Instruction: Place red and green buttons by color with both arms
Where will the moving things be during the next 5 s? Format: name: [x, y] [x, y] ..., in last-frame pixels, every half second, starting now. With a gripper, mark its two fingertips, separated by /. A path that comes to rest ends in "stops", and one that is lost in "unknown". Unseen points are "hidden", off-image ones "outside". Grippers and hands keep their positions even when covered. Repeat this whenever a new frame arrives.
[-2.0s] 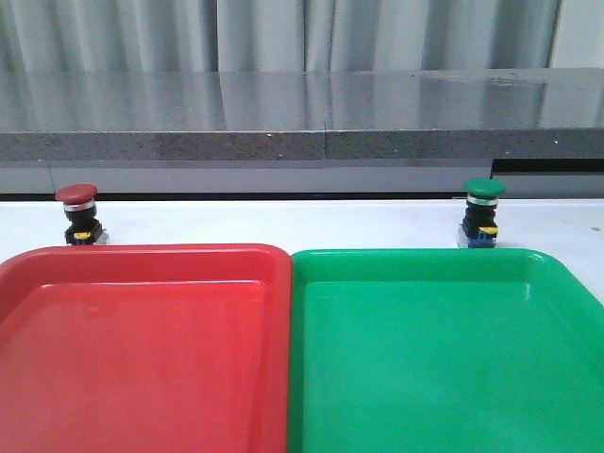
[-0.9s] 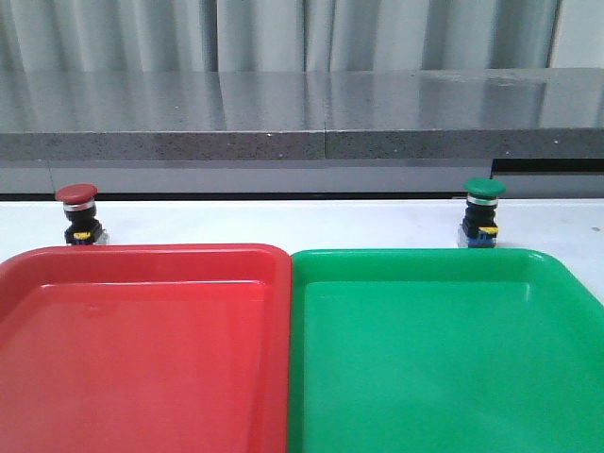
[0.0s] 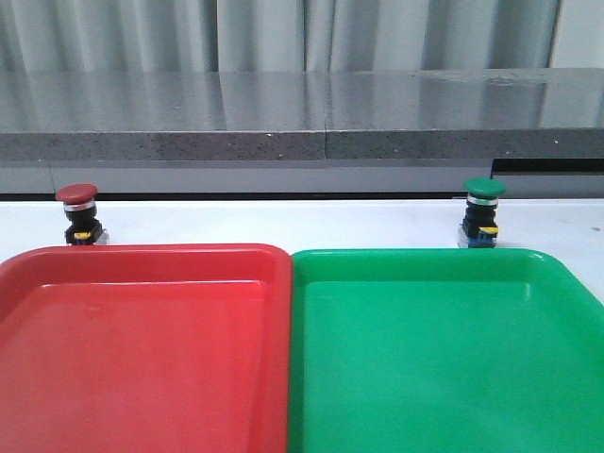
red push button: [82, 218] [82, 218] [82, 218] [82, 218] [82, 218] [82, 218] [82, 218] [82, 218] [82, 213] [68, 164] [42, 134]
robot's left gripper: outside outside outside outside outside/[79, 132] [85, 193]/[152, 185] [109, 233]/[171, 227] [117, 246]/[173, 242] [131, 245]/[159, 243] [116, 190]/[146, 187] [93, 164]/[125, 159]

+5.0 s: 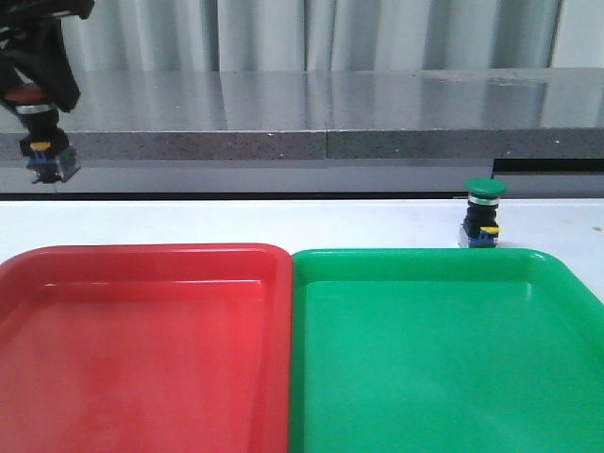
red push button: [42, 134] [92, 202] [106, 236] [110, 276] stops
robot's left gripper: [93, 164]/[125, 159] [143, 228]/[177, 221] [156, 259]/[190, 253] [161, 298]/[195, 293] [157, 299]/[201, 291] [152, 281]/[208, 271] [105, 143]/[161, 128] outside/[36, 41] outside outside outside

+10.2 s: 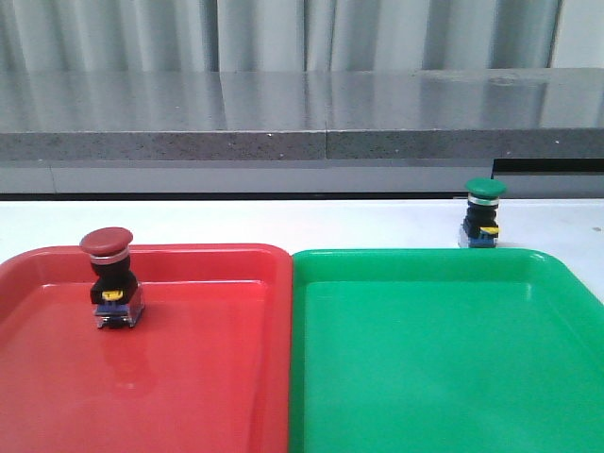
green push button: [481, 215] [481, 215] [481, 215] [481, 215] [483, 215] [486, 202] [473, 158] [469, 200] [460, 247] [448, 263] [440, 263]
robot's right gripper: outside outside [535, 76]/outside [467, 145]/[527, 146] [459, 198]/[514, 198] [466, 195]/[501, 195] [452, 131]/[488, 132] [444, 169]/[485, 170] [438, 213]/[478, 213] [423, 238]/[462, 239] [413, 241]/[469, 242]

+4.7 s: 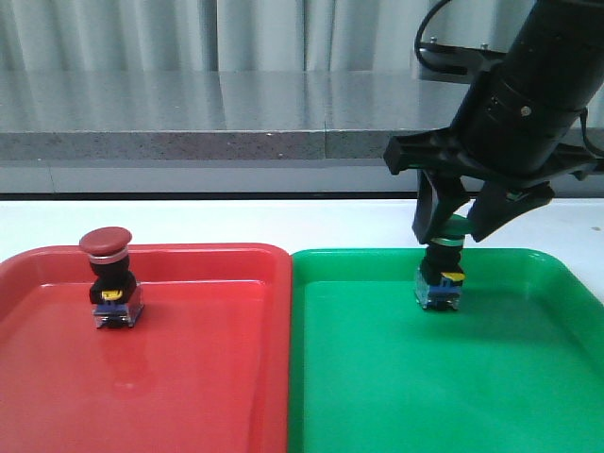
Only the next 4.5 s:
robot's right gripper: [420, 240]/[463, 240] [413, 216]/[470, 217] [464, 63]/[528, 67] outside outside stops

